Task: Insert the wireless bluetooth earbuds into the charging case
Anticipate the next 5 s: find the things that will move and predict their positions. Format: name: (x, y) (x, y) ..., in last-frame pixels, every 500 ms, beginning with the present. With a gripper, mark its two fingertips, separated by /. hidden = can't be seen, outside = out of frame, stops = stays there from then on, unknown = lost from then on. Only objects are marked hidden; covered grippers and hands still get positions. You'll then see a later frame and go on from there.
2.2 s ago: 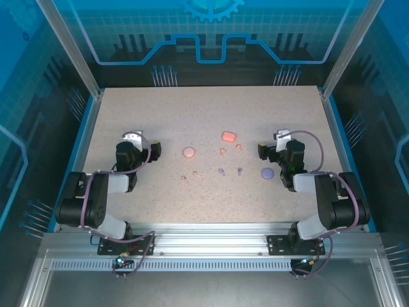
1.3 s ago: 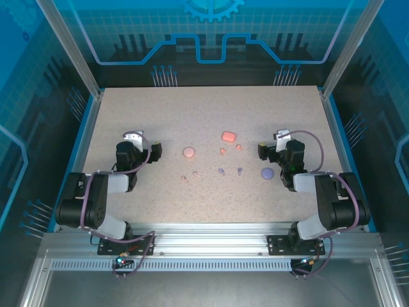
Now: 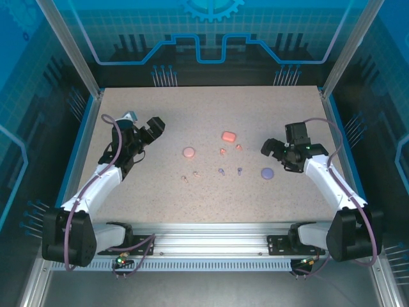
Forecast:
purple round charging case: (267, 173) (267, 173) (267, 173) (267, 173) (267, 173) (267, 173) (267, 174) (265, 170) (262, 162) (262, 157) (263, 156)
robot's left gripper: (146, 134)/(160, 122) (164, 140)/(181, 131) (189, 153)/(209, 149) (191, 152)/(211, 148) (192, 152)/(212, 149) (193, 153)/(213, 150) (201, 153)/(220, 149) (225, 164)/(242, 163) (241, 169)/(254, 168) (253, 159)/(261, 157) (257, 157)/(262, 156)
robot's right gripper: (267, 150)/(287, 161) (266, 165)/(284, 176) (259, 166)/(276, 175) (259, 168)/(274, 175) (259, 170)/(274, 176) (260, 172)/(273, 176) (262, 172)/(272, 176) (259, 167)/(267, 172) (257, 156)/(264, 163) (257, 153)/(263, 161) (258, 151)/(263, 159)

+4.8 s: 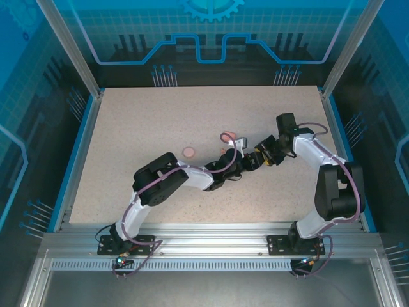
purple round charging case: (263, 157) (263, 156) (256, 155) (248, 155) (241, 154) (233, 154) (224, 153) (216, 153) (217, 153) stops
robot's left gripper: (256, 157)/(263, 155) (258, 156)/(263, 155) (261, 155)/(263, 154) (260, 155)/(263, 155) (238, 157)/(241, 157) (218, 153)/(221, 153) (216, 155)/(218, 155) (214, 155)/(216, 155) (216, 154)/(217, 154) stops
robot's right gripper: (257, 152)/(263, 160) (258, 151)/(263, 159) (260, 149)/(265, 157) (260, 145)/(269, 159) (273, 139)/(282, 154) (237, 151)/(248, 155) (223, 155)/(234, 156) (229, 152)/(239, 155) (228, 150)/(235, 152) (227, 151)/(231, 152) (224, 152)/(227, 153)

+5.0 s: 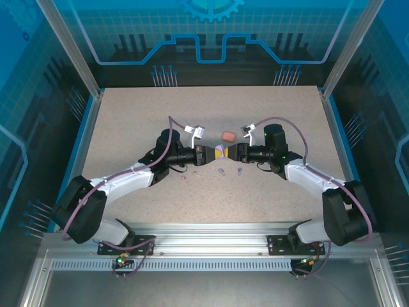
purple round charging case: (219, 152) (220, 152) (220, 150) (220, 141) (221, 135) (220, 136) (218, 138) (218, 137) (218, 137) (216, 136) (206, 133)
robot's left gripper: (218, 153)/(220, 153) (218, 153)/(220, 153) (218, 152)/(220, 152) (213, 148)/(223, 149) (192, 126)/(206, 130) (204, 140)/(213, 142) (211, 143)/(216, 145) (214, 141)/(217, 142) (215, 141)/(218, 142) (216, 141)/(217, 142) (212, 142)/(214, 142)
robot's right gripper: (224, 152)/(227, 153) (222, 153)/(224, 153) (223, 152)/(223, 152) (224, 144)/(224, 144) (226, 132)/(226, 132) (225, 137)/(225, 137) (222, 136)/(222, 136) (221, 136)/(221, 136) (221, 135)/(221, 135) (221, 136)/(221, 136) (225, 130)/(234, 125)

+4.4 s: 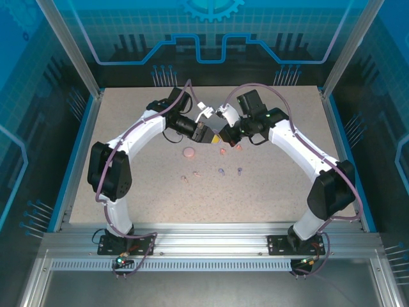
purple round charging case: (218, 136) (208, 134) (197, 131) (189, 126) (188, 112) stops
robot's left gripper: (216, 141)/(218, 142) (214, 141)/(216, 142) (200, 142)/(202, 144) (192, 128)/(196, 131) (191, 112)/(195, 115) stops
robot's right gripper: (221, 136)/(221, 136) (222, 133)/(228, 129) (237, 141)/(249, 140) (225, 162)/(237, 161) (218, 167)/(229, 164) (217, 171)/(227, 167) (217, 171)/(225, 169) (219, 171)/(224, 169) (219, 171)/(225, 169) (219, 172)/(224, 170) (222, 172)/(224, 172)

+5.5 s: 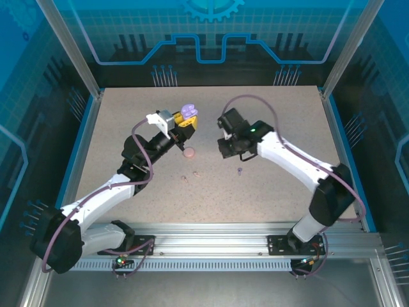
purple round charging case: (189, 112) (205, 120) (213, 121) (214, 119) (215, 117) (216, 116) (216, 116) (216, 116) (215, 117) (213, 119) (209, 120)
robot's left gripper: (191, 113)/(195, 117) (208, 124)/(211, 128) (218, 118)/(221, 122) (219, 117)/(222, 121) (219, 116)/(223, 121) (220, 117)/(223, 122) (219, 118)/(222, 122) (219, 117)/(222, 121) (219, 117)/(222, 121) (215, 120)/(218, 125) (211, 121)/(215, 125)
robot's right gripper: (225, 149)/(227, 148) (240, 100)/(243, 99) (227, 106)/(230, 105) (222, 109)/(224, 108) (219, 111)/(221, 109) (218, 113)/(220, 112) (214, 116)/(216, 115) (209, 119)/(222, 111) (234, 98)/(252, 96) (242, 155)/(257, 159) (237, 166)/(247, 167)

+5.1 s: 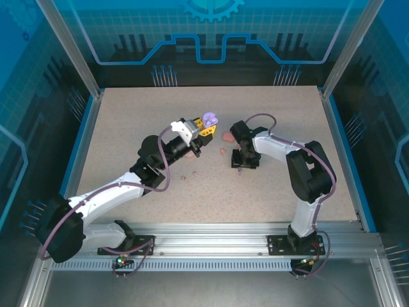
purple round charging case: (209, 120) (209, 120) (209, 120) (209, 120) (209, 120) (209, 120) (209, 120) (210, 120) (219, 121) (221, 120) (223, 120)
purple earbud: (208, 122) (208, 122) (208, 122) (208, 122) (208, 122) (208, 122) (208, 122) (208, 122) (217, 122) (219, 122) (221, 121)
robot's left gripper: (211, 121)/(215, 125) (211, 121)/(214, 125) (211, 121)/(214, 125) (211, 121)/(214, 125) (211, 121)/(214, 125) (211, 121)/(214, 125) (211, 121)/(214, 125) (211, 122)/(215, 126) (220, 122)/(223, 126) (225, 121)/(228, 126) (226, 121)/(229, 125)
robot's right gripper: (236, 166)/(246, 167) (235, 169)/(243, 169) (236, 169)/(243, 169) (236, 169)/(242, 169) (237, 170)/(242, 170) (237, 170)/(242, 170) (240, 170)/(242, 170) (243, 148)/(246, 148) (256, 100)/(260, 100) (241, 107)/(245, 106) (229, 112)/(233, 112)

